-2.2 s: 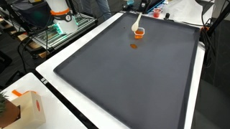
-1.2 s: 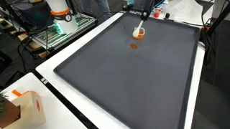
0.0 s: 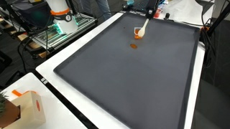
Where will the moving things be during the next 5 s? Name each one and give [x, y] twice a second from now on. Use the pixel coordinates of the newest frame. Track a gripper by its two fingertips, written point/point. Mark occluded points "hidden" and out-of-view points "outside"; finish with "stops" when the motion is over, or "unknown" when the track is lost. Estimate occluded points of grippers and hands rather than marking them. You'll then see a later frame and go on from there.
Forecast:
white plastic spoon: [143, 28] [148, 24] [148, 19] [148, 16] [147, 16] [146, 16] [146, 16] [150, 20] [150, 21] [148, 23] [146, 24]
gripper: [149, 18]/[149, 19] [153, 12]/[154, 13] [154, 7]/[154, 7] [153, 3]/[153, 3] [151, 4]/[152, 3] [150, 5]/[150, 5] [150, 5]/[150, 5] [153, 11]/[153, 10] [150, 16]/[151, 15] [147, 19]/[147, 17] [145, 22]/[145, 20]

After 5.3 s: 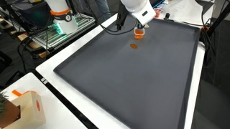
white plastic spoon: [145, 25] [145, 26] [144, 26] [145, 25] [146, 22] [147, 18] [145, 15] [143, 15] stops
gripper: [144, 24]/[145, 22] [143, 25]/[144, 23] [143, 25]/[143, 23] [143, 25]/[144, 23] [145, 22]/[146, 20] [146, 15]/[147, 13] [145, 9]/[146, 7] [143, 7]/[144, 6] stops

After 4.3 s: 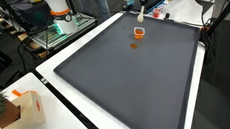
white plastic spoon: [141, 15] [141, 15] [142, 16] [143, 18] [140, 23] [140, 27] [140, 28] [140, 29] [141, 30] stops
gripper: [143, 6]/[144, 5] [143, 6]/[144, 4] [143, 7]/[144, 6] [144, 11]/[145, 9] [141, 17]/[142, 16] [140, 22]/[141, 21] [140, 24]/[141, 22] [140, 24]/[141, 23] [140, 25]/[142, 23] [141, 27]/[142, 26] [140, 29]/[141, 27]

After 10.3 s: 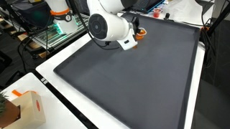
white plastic spoon: [141, 31] [142, 28] [143, 26] [144, 21] [148, 13] [153, 8] [153, 23] [146, 34] [139, 40] [137, 40] [141, 34]
gripper: [137, 32]/[137, 30] [136, 30]/[136, 28] [137, 29]/[137, 27] [139, 24]/[139, 22] [142, 14]/[143, 11] [145, 9]/[145, 6] [147, 20]/[148, 17] [142, 30]/[143, 28] [137, 35]/[139, 33] [136, 34]/[138, 33] [141, 27]/[142, 25]

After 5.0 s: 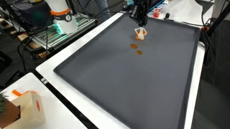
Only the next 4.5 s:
white plastic spoon: [141, 34] [143, 26] [139, 25] [135, 25] [130, 24] [131, 29] [132, 33] [133, 38] [133, 40] [134, 43]
gripper: [141, 27]/[142, 25] [144, 17]/[146, 15] [145, 14]/[146, 13] [139, 16]/[140, 15] [136, 13]/[137, 14] [138, 18]/[139, 19] [139, 23]/[140, 24] [140, 28]/[140, 29] [140, 31]/[141, 32] [141, 34]/[141, 35]

